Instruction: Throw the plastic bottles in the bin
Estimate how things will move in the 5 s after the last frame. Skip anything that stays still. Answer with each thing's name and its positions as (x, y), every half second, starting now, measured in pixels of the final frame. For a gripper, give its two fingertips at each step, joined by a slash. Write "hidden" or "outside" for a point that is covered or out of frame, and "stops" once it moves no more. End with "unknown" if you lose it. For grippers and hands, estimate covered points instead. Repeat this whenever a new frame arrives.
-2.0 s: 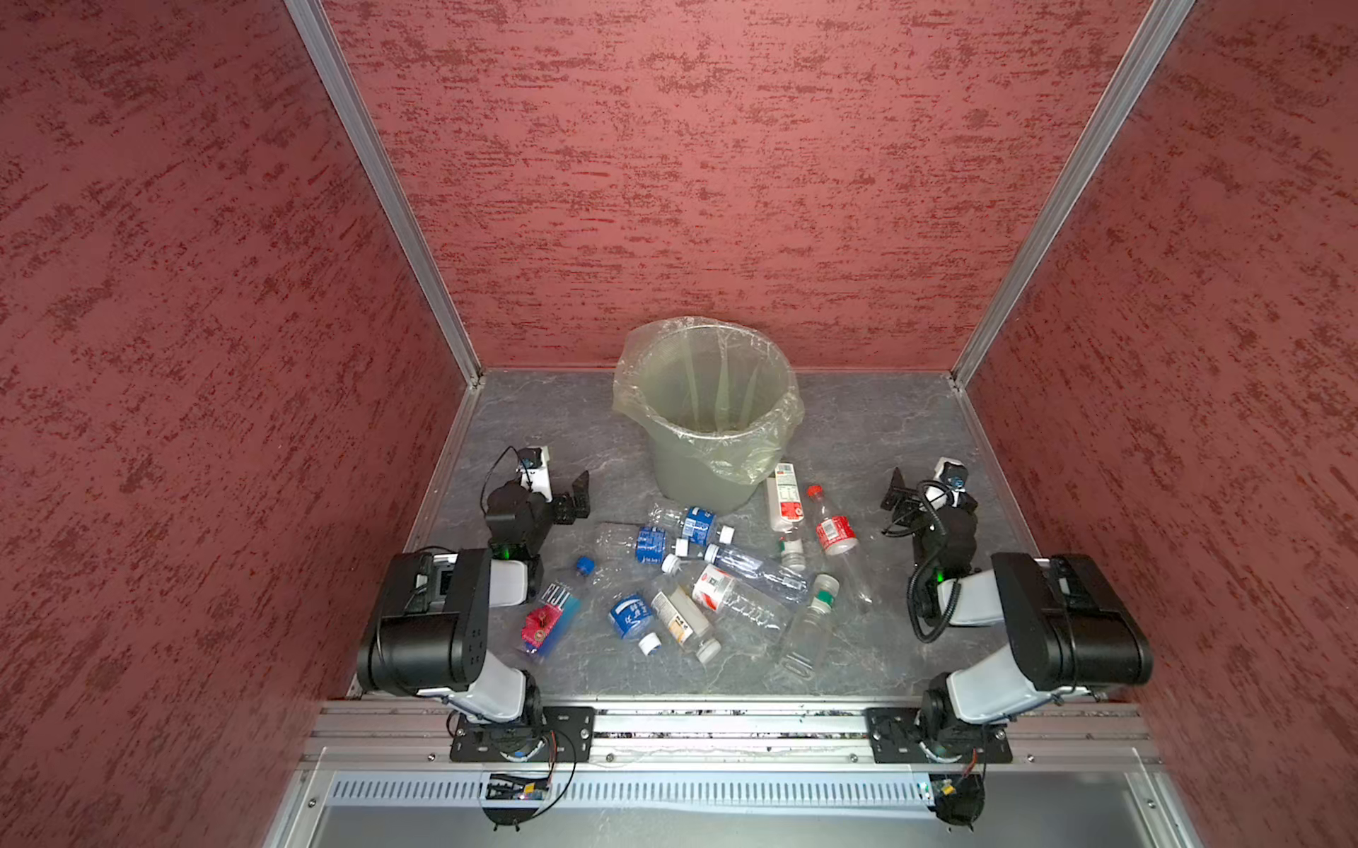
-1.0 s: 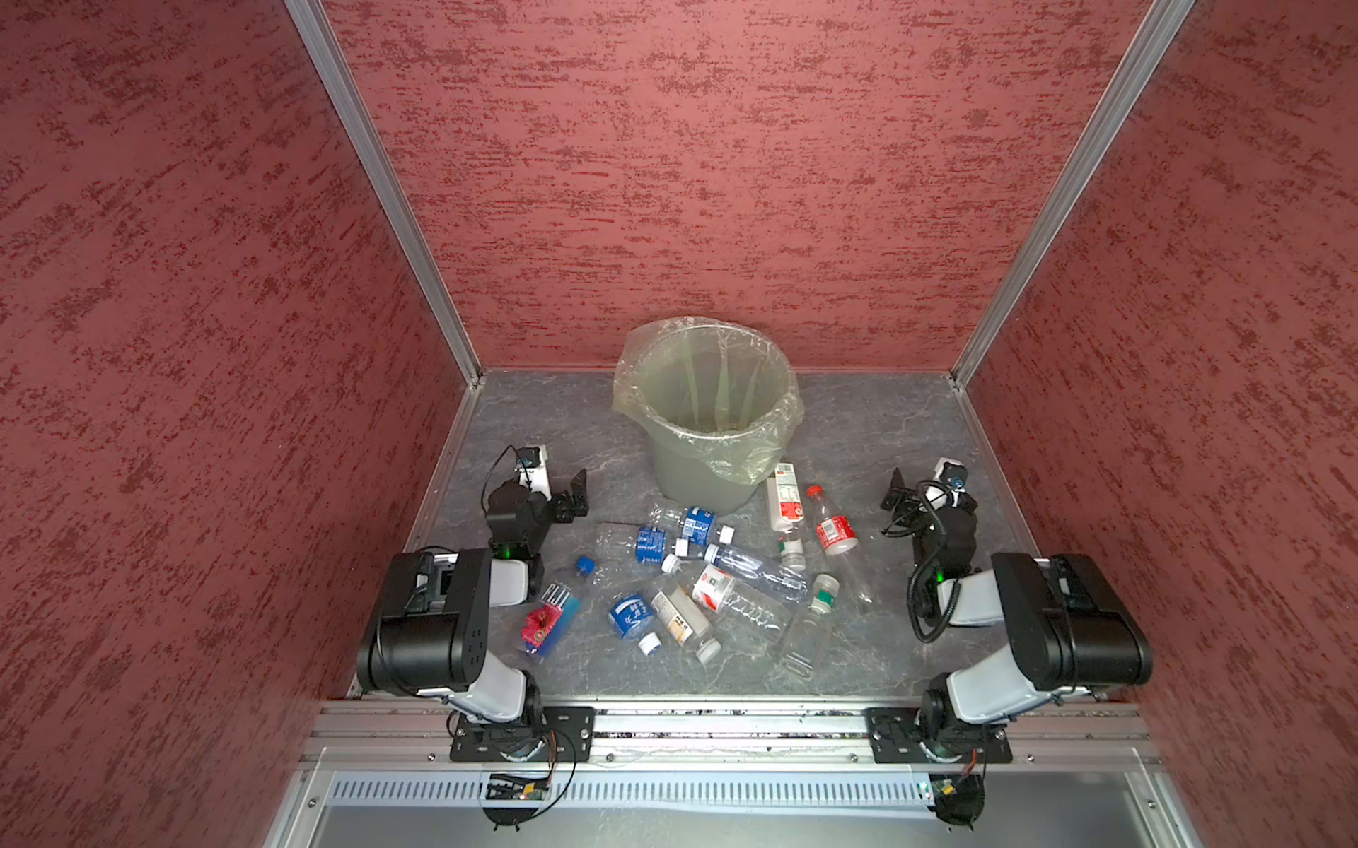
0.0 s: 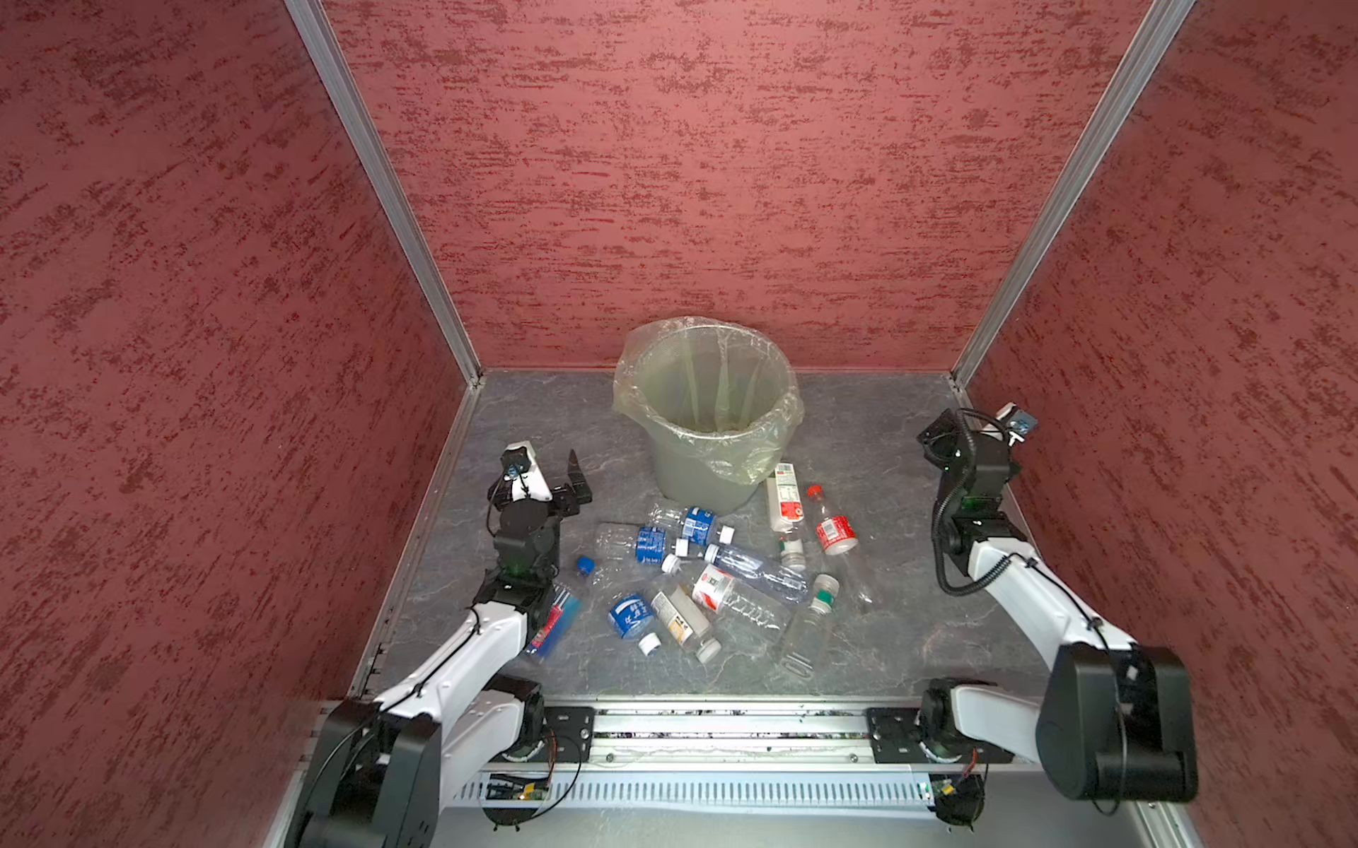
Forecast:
blue-capped bottle with blue and pink label: (554, 611) (554, 611) (554, 611) (555, 611) (558, 613) (560, 612) (565, 611) (567, 607) (567, 605) (565, 596) (564, 580)
robot's left gripper: (516, 464)/(571, 452) (537, 468)/(594, 456) (549, 558)/(593, 544) (531, 610)/(578, 586) (523, 630)/(578, 602) (536, 621)/(577, 596) (547, 621)/(589, 597) (548, 621)/(588, 596) (555, 618)/(589, 597) (557, 605)/(585, 586) (554, 592)/(584, 575)
robot's right gripper: (947, 412)/(995, 446) (892, 436)/(946, 461) (851, 484)/(907, 497) (846, 491)/(901, 503) (844, 492)/(899, 504) (844, 492)/(898, 504) (842, 492)/(896, 505) (841, 493)/(894, 505) (841, 493)/(893, 505) stops

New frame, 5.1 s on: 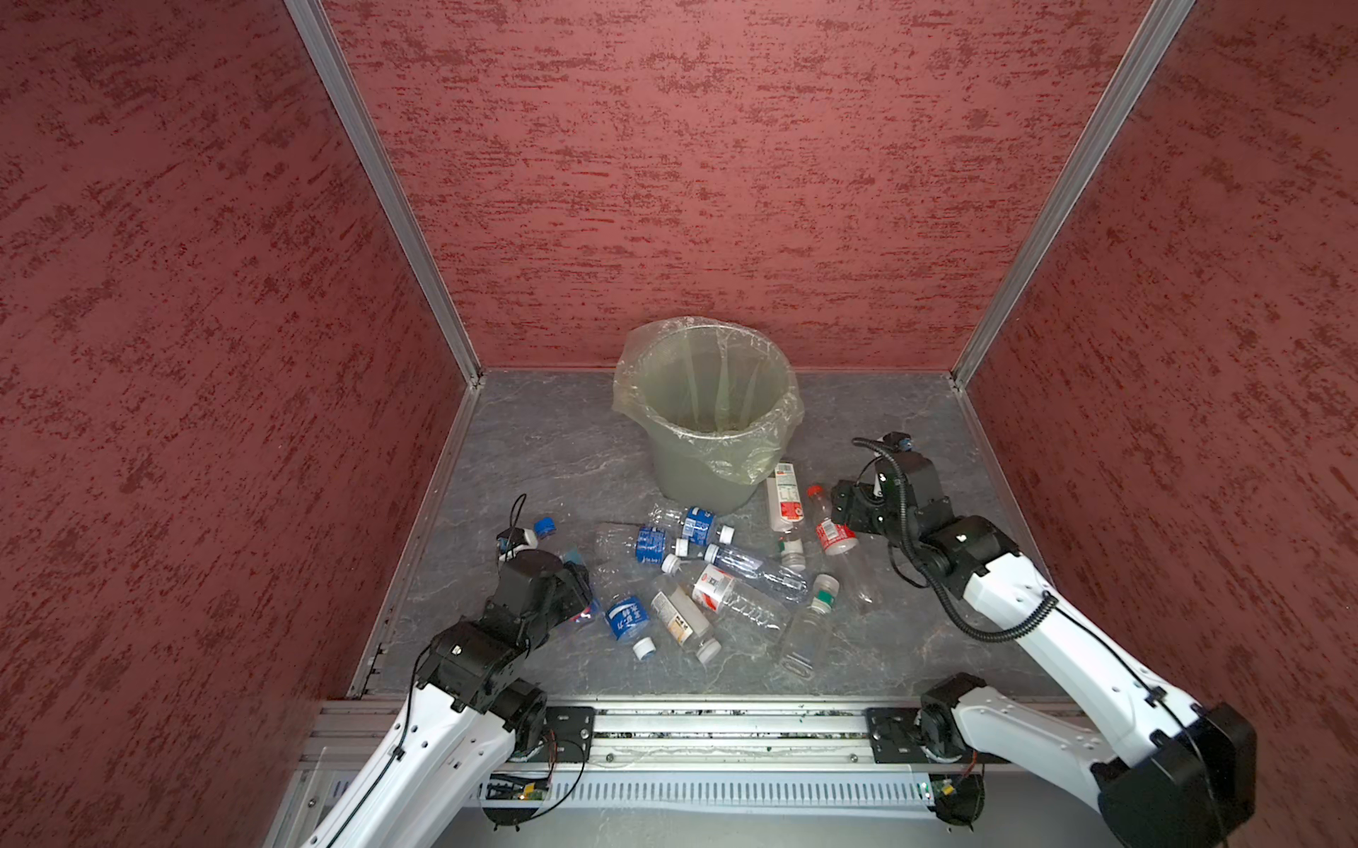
blue-capped bottle with blue and pink label: (564, 575) (586, 552) (610, 516) (663, 437) (705, 423) (710, 447) stops
robot's left gripper: (556, 588)/(586, 572) (582, 564)/(612, 559) (592, 529)/(625, 533) (659, 370)/(700, 376) (645, 319)/(698, 318) (608, 371)/(662, 373) (603, 470)/(650, 470) (615, 544)/(660, 544) (617, 563)/(661, 561) stops
robot's right gripper: (832, 492)/(882, 499) (830, 492)/(879, 499) (829, 492)/(878, 499) (831, 491)/(880, 498) (836, 494)/(887, 502) (828, 521)/(874, 527) (823, 542)/(866, 545) (821, 549)/(863, 551) (824, 553)/(862, 553) (833, 547)/(862, 547) (841, 525)/(869, 527)

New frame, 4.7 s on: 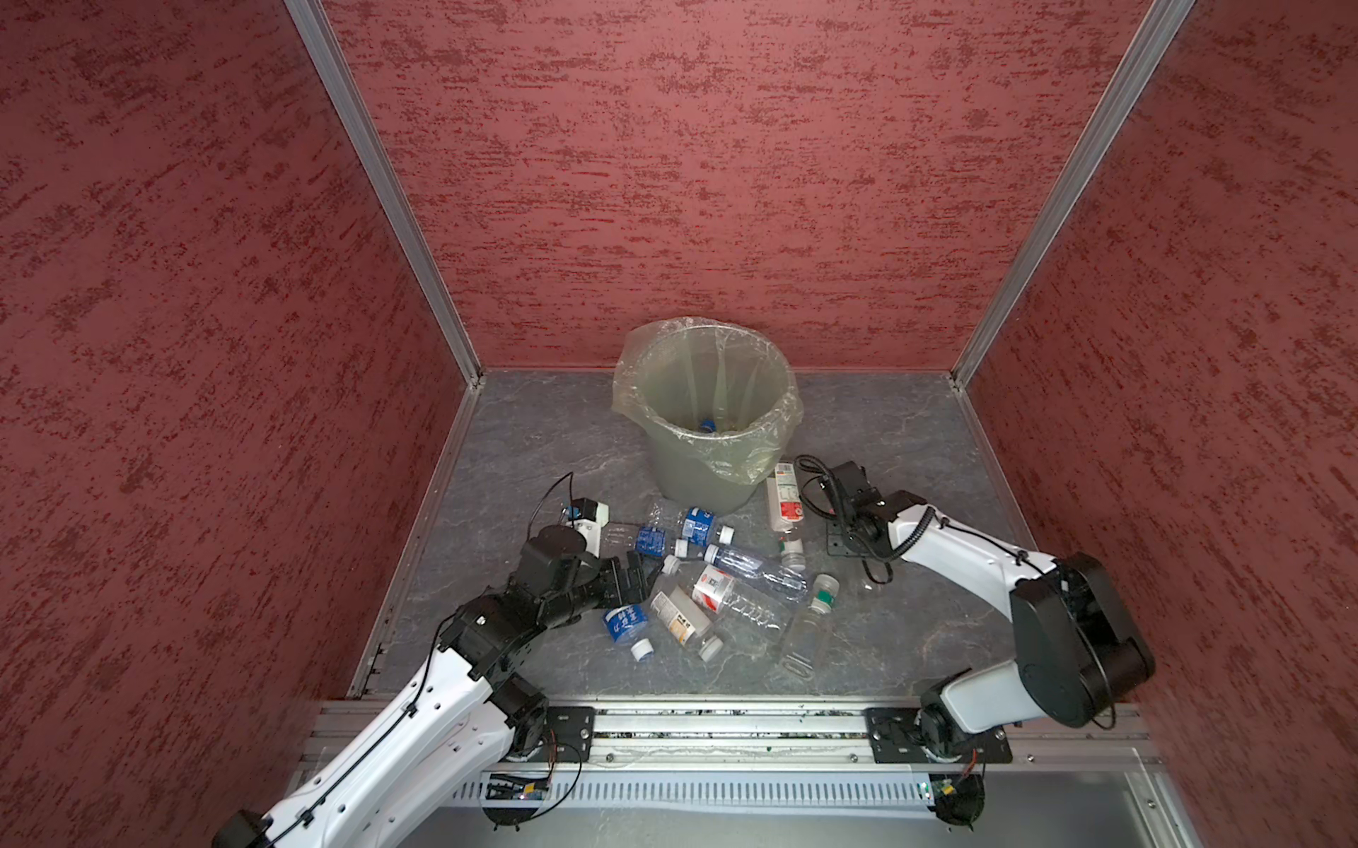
red-capped bottle with red label: (845, 528) (846, 515) (845, 503) (836, 499) (827, 492) (783, 448) (717, 382) (698, 428) (705, 426) stops
robot's left gripper: (618, 566)/(662, 563) (618, 571)/(663, 566) (618, 574)/(663, 569) (617, 580)/(661, 573) (610, 587)/(656, 579) (603, 594)/(650, 584) (596, 603)/(643, 591) (585, 608)/(634, 592) (584, 611)/(634, 594) (586, 606)/(636, 590) (596, 589)/(646, 578)
robot's right gripper: (837, 539)/(866, 540) (843, 523)/(870, 525) (831, 519)/(857, 519) (822, 519)/(846, 516) (808, 520)/(831, 513) (791, 437)/(815, 430) (720, 306)/(780, 303) (755, 304)/(819, 300) (779, 379)/(834, 374) (783, 456)/(831, 447) (758, 526)/(798, 508)

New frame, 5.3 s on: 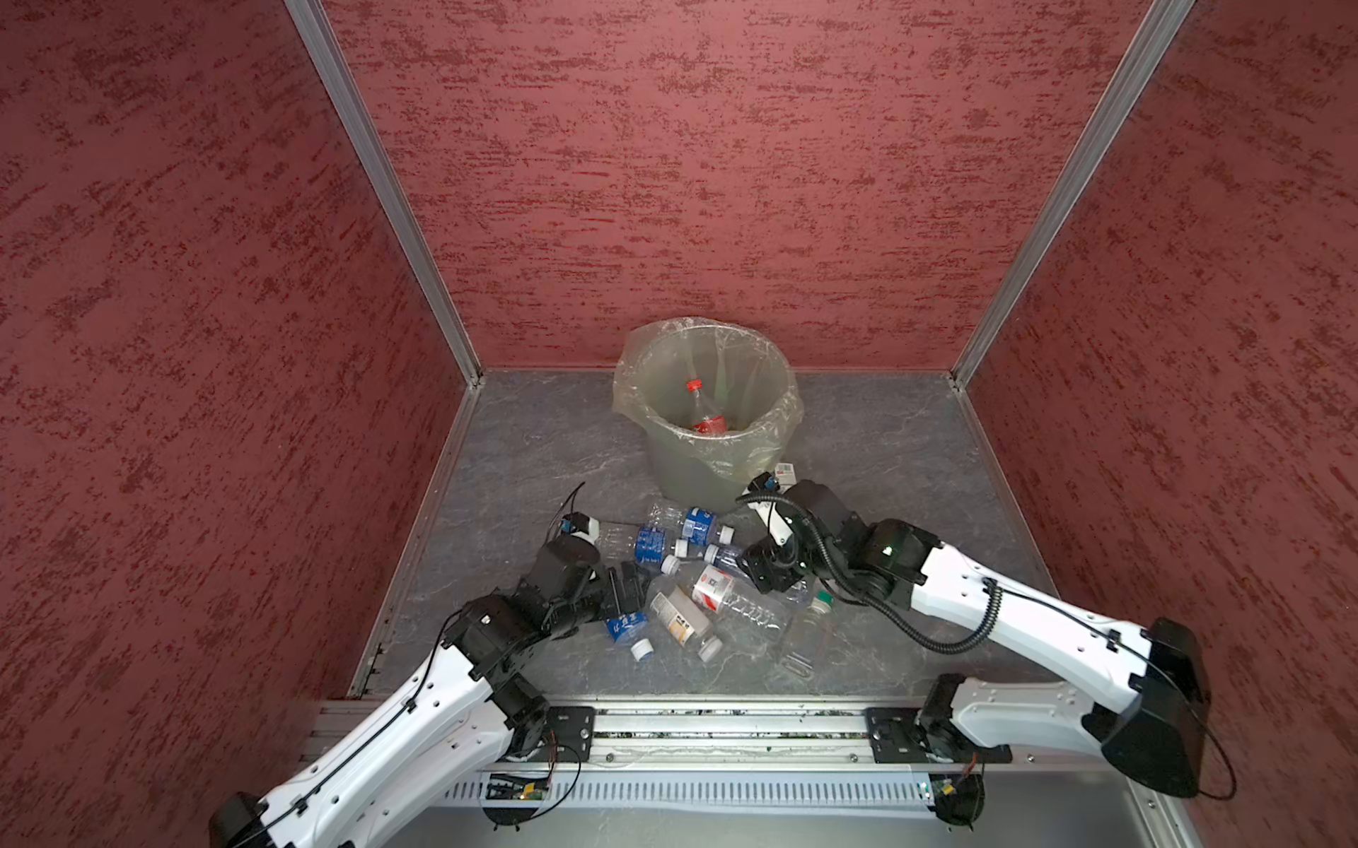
white-capped bottle with red and white label: (730, 598) (728, 600) (726, 602) (724, 604) (721, 606) (721, 606) (721, 605) (727, 595) (735, 576) (751, 550) (784, 528)
robot's left gripper: (600, 586)/(649, 577) (604, 589)/(652, 580) (604, 594)/(652, 584) (604, 594)/(652, 585) (604, 596)/(652, 586) (603, 596)/(651, 585) (602, 597)/(649, 587) (603, 598)/(649, 587) (603, 598)/(650, 587) (612, 595)/(659, 587) (634, 587)/(680, 585)
robot's right gripper: (737, 563)/(773, 538) (725, 592)/(753, 565) (721, 608)/(746, 582) (724, 616)/(746, 590) (720, 615)/(743, 588) (718, 619)/(743, 590) (720, 618)/(741, 590) (724, 606)/(742, 583) (727, 586)/(746, 565) (745, 573)/(764, 553) (778, 552)/(799, 536)

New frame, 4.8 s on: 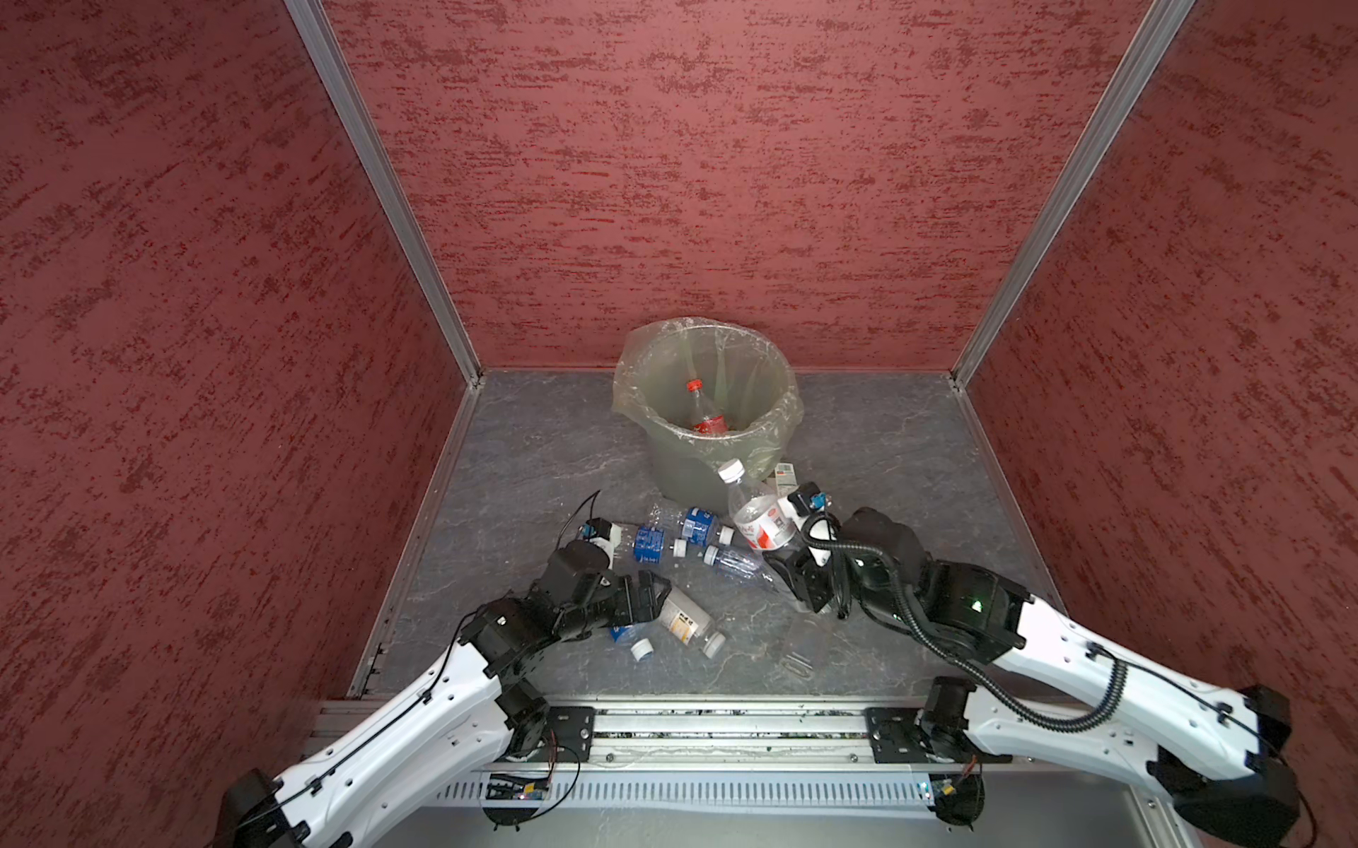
white-capped bottle with red and white label: (770, 532) (804, 523) (792, 394) (750, 314) (701, 423) stops
robot's left gripper: (624, 592)/(670, 587) (647, 582)/(693, 585) (650, 581)/(696, 586) (636, 578)/(681, 584) (630, 585)/(677, 589) (626, 578)/(675, 581) (628, 576)/(678, 579) (617, 577)/(668, 577) (601, 577)/(653, 573) stops
robot's right gripper: (764, 557)/(785, 539) (796, 542)/(818, 528) (793, 476)/(820, 462) (727, 297)/(784, 288) (751, 287)/(813, 278) (782, 363)/(839, 356) (811, 414)/(861, 412) (807, 464)/(854, 463) (791, 484)/(835, 483) (778, 489)/(820, 488) (775, 489)/(809, 489)

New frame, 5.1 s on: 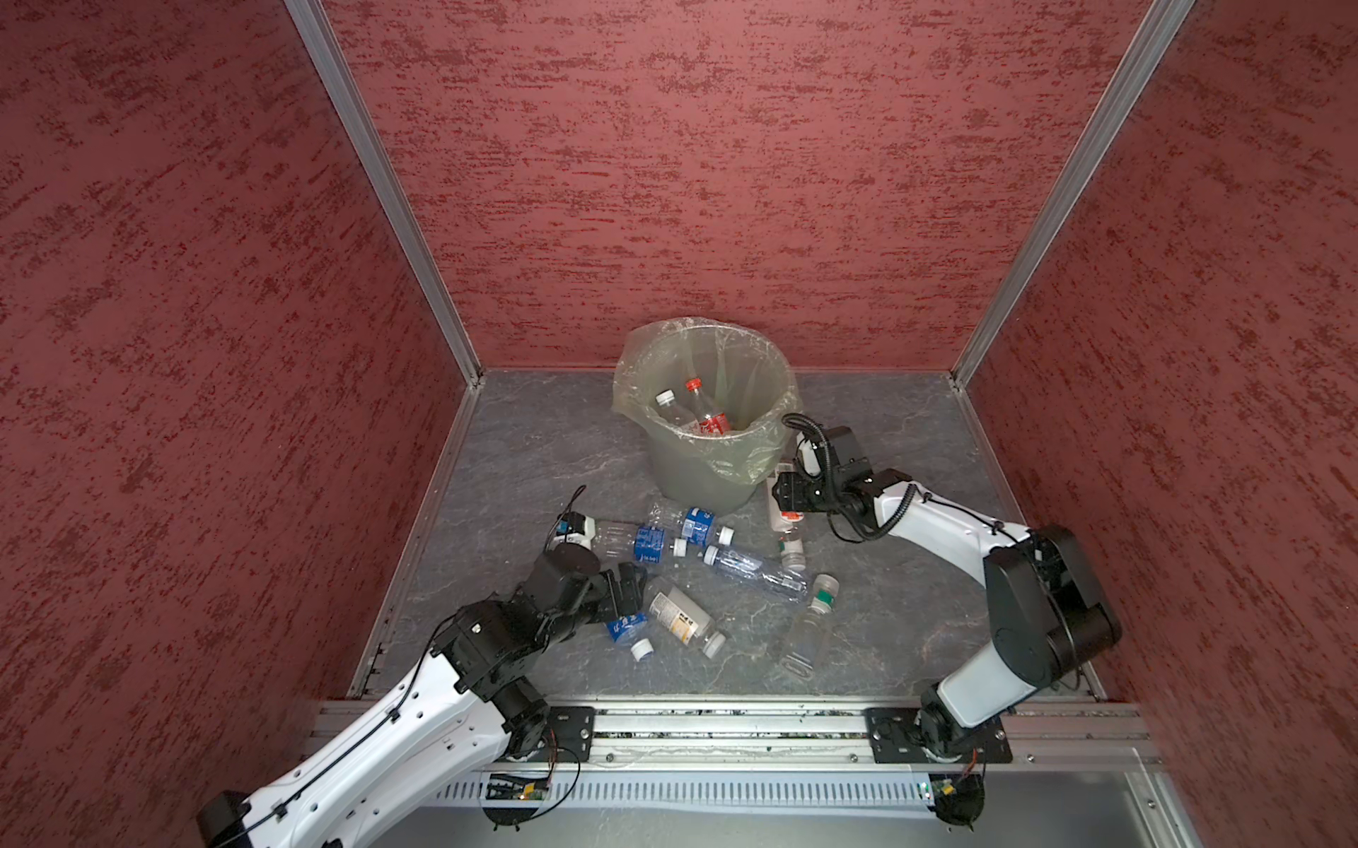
square bottle with long white label: (787, 513) (792, 513) (807, 513) (815, 513) (825, 512) (836, 498) (844, 503) (841, 523) (844, 529) (816, 468) (749, 330)
robot's left gripper: (593, 581)/(645, 574) (590, 584)/(642, 576) (591, 588)/(642, 578) (591, 588)/(642, 578) (592, 587)/(642, 577) (594, 588)/(644, 578) (599, 587)/(648, 577) (603, 589)/(652, 579) (622, 582)/(669, 579) stops
robot's right gripper: (774, 491)/(807, 491) (779, 498)/(809, 500) (794, 496)/(828, 499) (799, 497)/(833, 500) (811, 501)/(838, 503) (821, 484)/(849, 486) (824, 486)/(854, 486) (818, 514)/(847, 509) (816, 517)/(843, 508) (808, 494)/(835, 483) (733, 289)/(780, 283)

